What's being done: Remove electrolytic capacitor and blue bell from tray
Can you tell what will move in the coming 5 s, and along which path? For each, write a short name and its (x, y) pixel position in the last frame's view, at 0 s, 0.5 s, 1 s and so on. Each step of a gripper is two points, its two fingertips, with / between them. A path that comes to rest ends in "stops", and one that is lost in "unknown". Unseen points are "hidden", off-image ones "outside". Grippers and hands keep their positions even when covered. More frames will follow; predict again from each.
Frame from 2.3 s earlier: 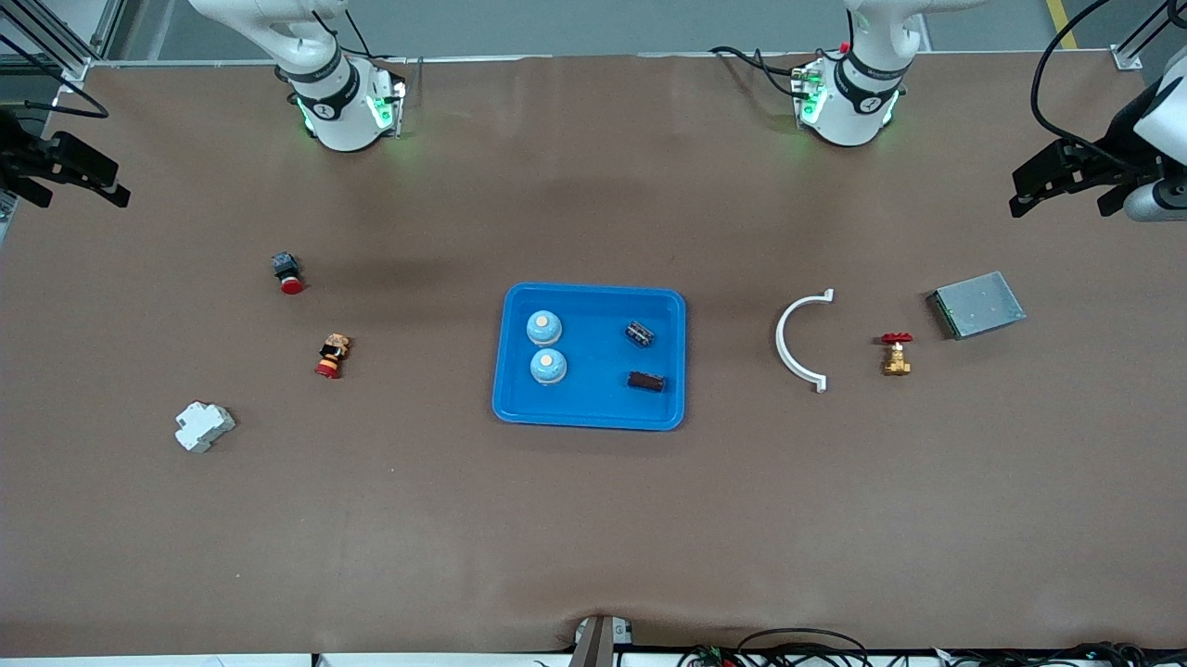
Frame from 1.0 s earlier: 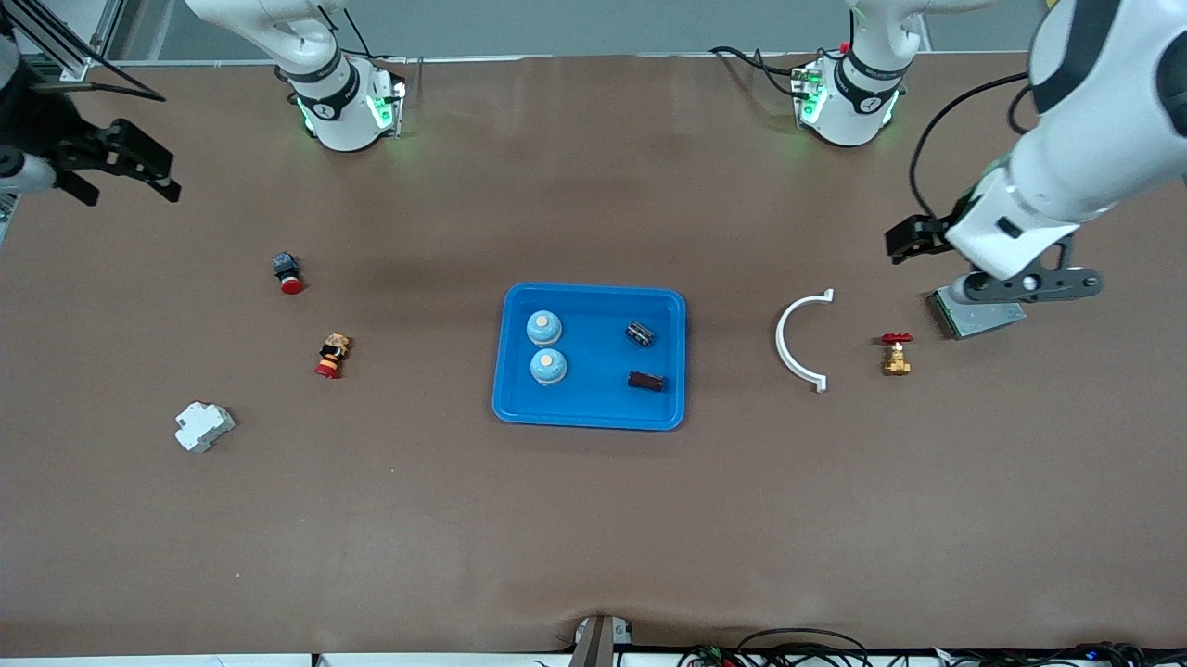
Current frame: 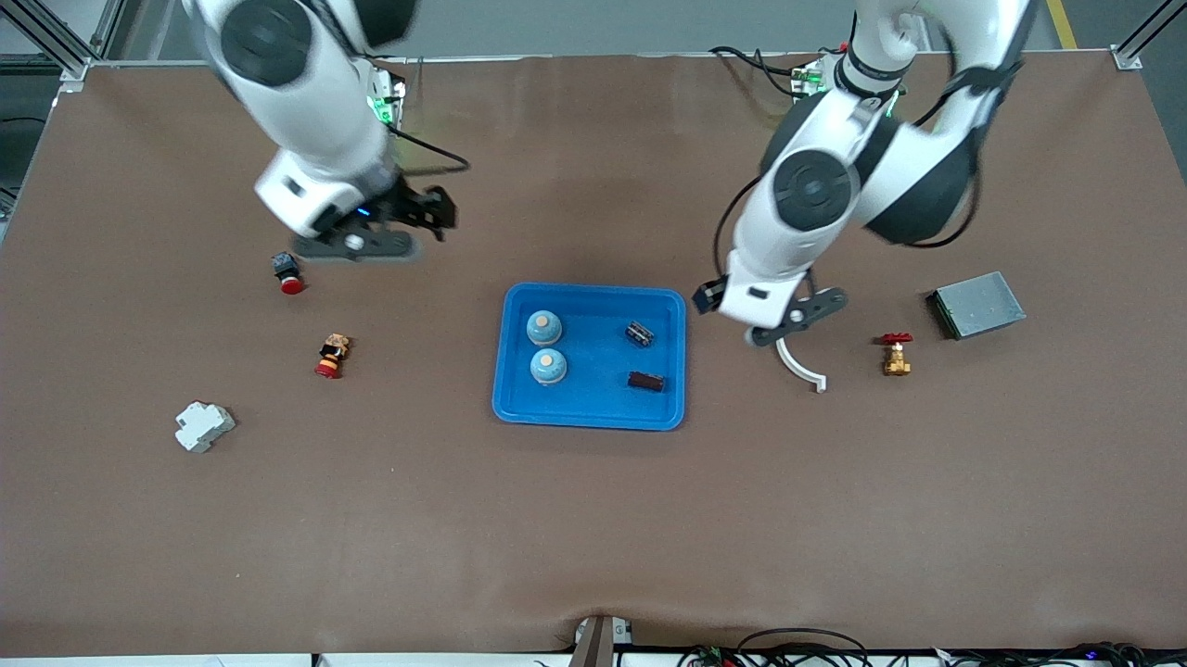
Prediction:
small black capacitor: (638, 333) (638, 333) hidden hidden hidden hidden hidden hidden (836, 348) hidden (836, 348)
robot's left gripper: (713, 305)/(766, 279) (644, 330)/(675, 305) (629, 332)/(650, 309) (634, 344)/(647, 327) (654, 345)/(664, 331) (766, 343)/(777, 326) (843, 338)/(854, 322) (836, 349)/(845, 334) (835, 357)/(850, 331) (819, 382)/(844, 338) (732, 396)/(755, 351)
robot's right gripper: (372, 235)/(440, 234) (456, 294)/(517, 288) (431, 312)/(486, 292) (418, 315)/(472, 297) (405, 322)/(460, 304) (447, 314)/(504, 313) (480, 314)/(534, 315) (500, 321)/(551, 321) (513, 323)/(561, 323) stops

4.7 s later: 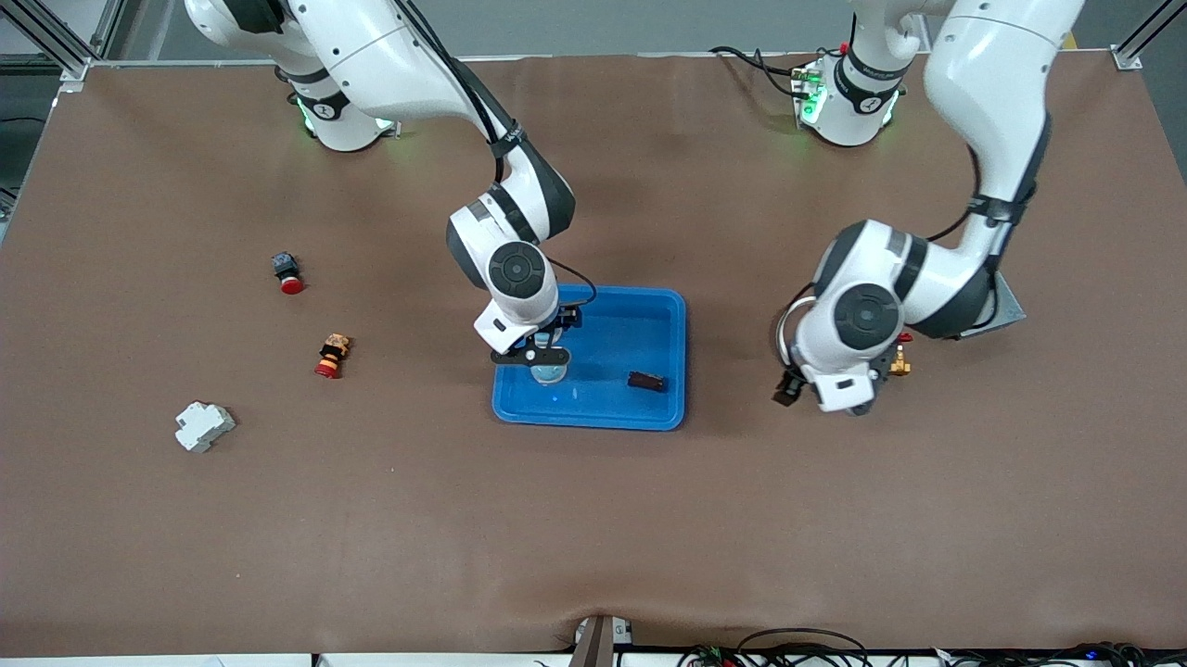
dark brown cylindrical capacitor: (645, 382) (645, 382) (645, 382) (645, 382) (645, 382) hidden hidden hidden hidden hidden (961, 365)
light blue bell: (543, 328) (543, 328) (543, 328) (543, 328) hidden (473, 285) (398, 304) (301, 329) (254, 353) (272, 359) (274, 368)
robot's left gripper: (781, 389)/(804, 343) (705, 408)/(727, 363) (648, 410)/(664, 368) (630, 397)/(640, 362) (634, 390)/(639, 374) (644, 394)/(648, 379) (720, 386)/(724, 369) (813, 376)/(819, 359) (904, 359)/(913, 345) (955, 352)/(966, 340) (953, 366)/(964, 356)
robot's right gripper: (516, 324)/(564, 324) (519, 324)/(566, 324) (523, 325)/(569, 325) (531, 327)/(563, 326) (540, 317)/(572, 318) (486, 284)/(524, 286) (331, 277)/(372, 273) (256, 314)/(299, 305) (232, 357)/(269, 346) (257, 360)/(291, 349) (257, 374)/(289, 362)

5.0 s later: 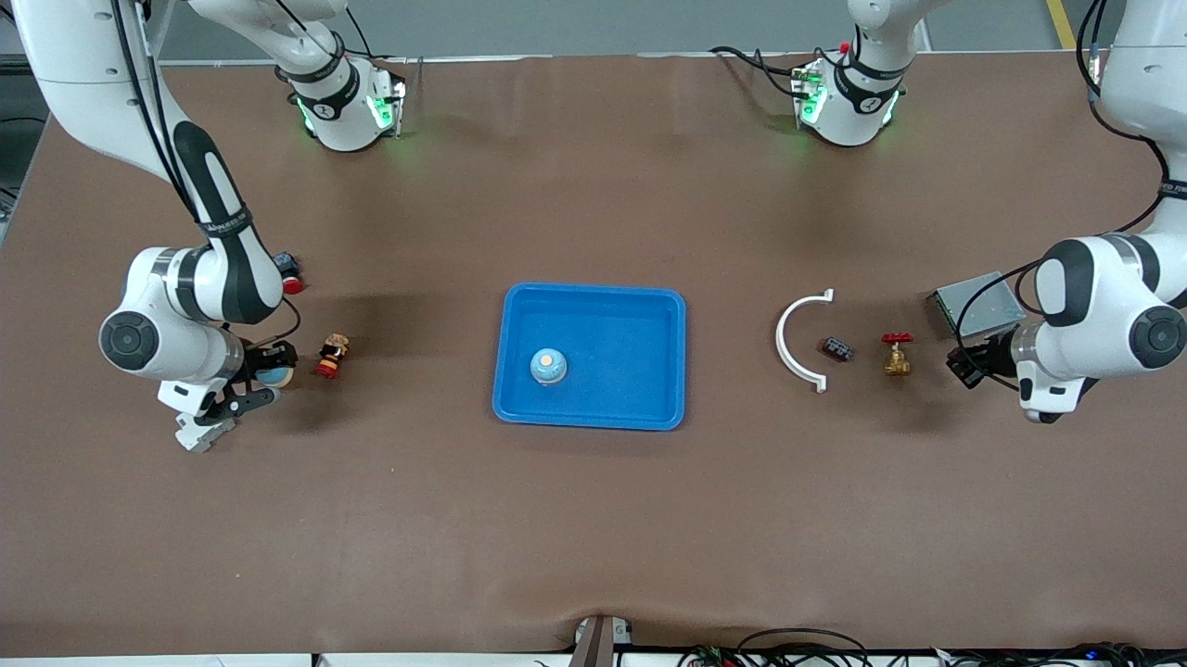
robot's left gripper: (952, 367)/(963, 356) (938, 382)/(957, 362) (951, 393)/(984, 359) (977, 392)/(1016, 356) (987, 364)/(1036, 330) (1012, 330)/(1073, 301) (1023, 274)/(1101, 255) (1037, 223)/(1122, 211) (1048, 201)/(1132, 193) (1040, 217)/(1122, 211) (1039, 229)/(1121, 224)
robot's right gripper: (257, 374)/(289, 363) (259, 377)/(290, 366) (259, 377)/(291, 365) (255, 379)/(288, 366) (256, 370)/(300, 354) (276, 360)/(323, 352) (310, 352)/(359, 353) (380, 345)/(429, 353) (442, 343)/(495, 351) (480, 351)/(532, 355) (496, 358)/(545, 363)

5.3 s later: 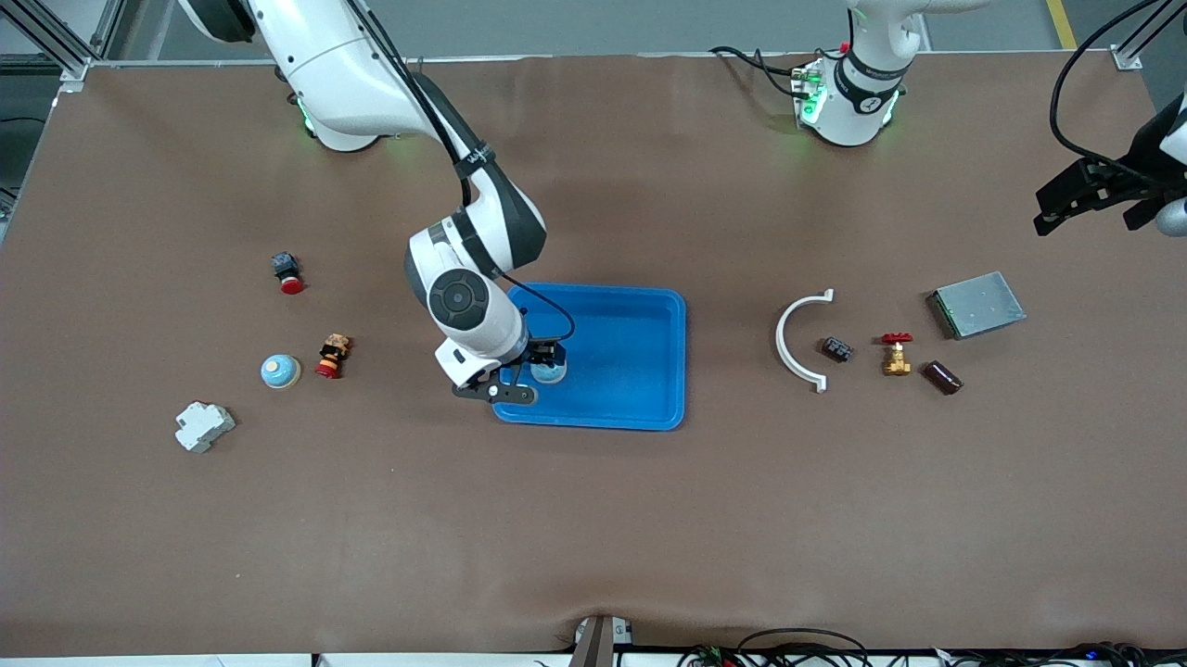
light blue bell: (547, 365) (547, 365) (547, 365) (547, 365) (547, 366) (526, 368) (429, 375) (373, 379) (355, 378) (362, 379) (367, 381)
robot's left gripper: (1041, 229)/(1123, 224) (1041, 229)/(1123, 224) (1057, 226)/(1138, 226) (1044, 224)/(1125, 226) (1023, 224)/(1103, 226) (1009, 223)/(1088, 227) stops
robot's right gripper: (502, 357)/(551, 361) (512, 359)/(560, 362) (518, 362)/(565, 366) (524, 361)/(571, 364) (533, 362)/(565, 365) (528, 361)/(563, 364) (421, 368)/(460, 365) (344, 383)/(381, 374) (337, 381)/(370, 369) (346, 382)/(379, 371) (352, 385)/(384, 374)

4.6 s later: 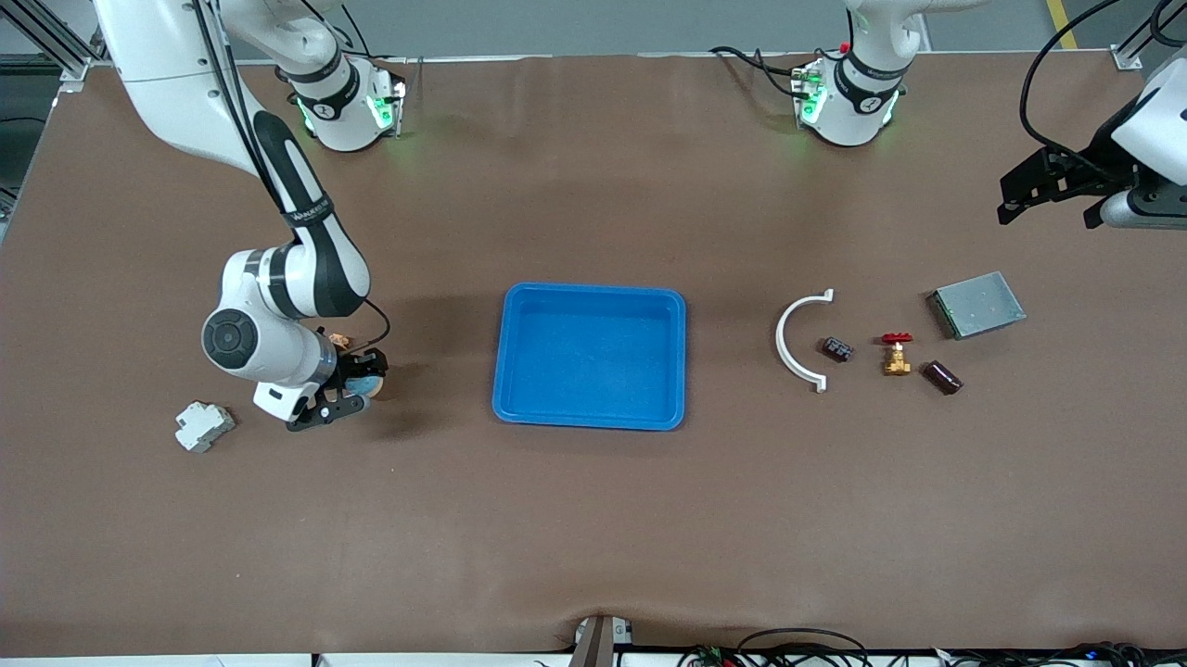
robot's left gripper: (1003, 219)/(1082, 222) (1002, 219)/(1081, 222) (1002, 216)/(1080, 220) (1002, 212)/(1081, 215) (1003, 211)/(1082, 214) (1004, 208)/(1084, 212) (1004, 208)/(1083, 212) (1005, 209)/(1085, 212) (1012, 208)/(1092, 211) (1019, 206)/(1100, 209) (1024, 210)/(1107, 213)
robot's right gripper: (348, 382)/(380, 371) (353, 385)/(384, 374) (353, 385)/(385, 374) (345, 386)/(389, 371) (338, 367)/(385, 355) (293, 303)/(346, 292) (143, 256)/(205, 252) (47, 269)/(117, 273) (45, 264)/(116, 264) (73, 240)/(139, 244) (70, 216)/(137, 223)

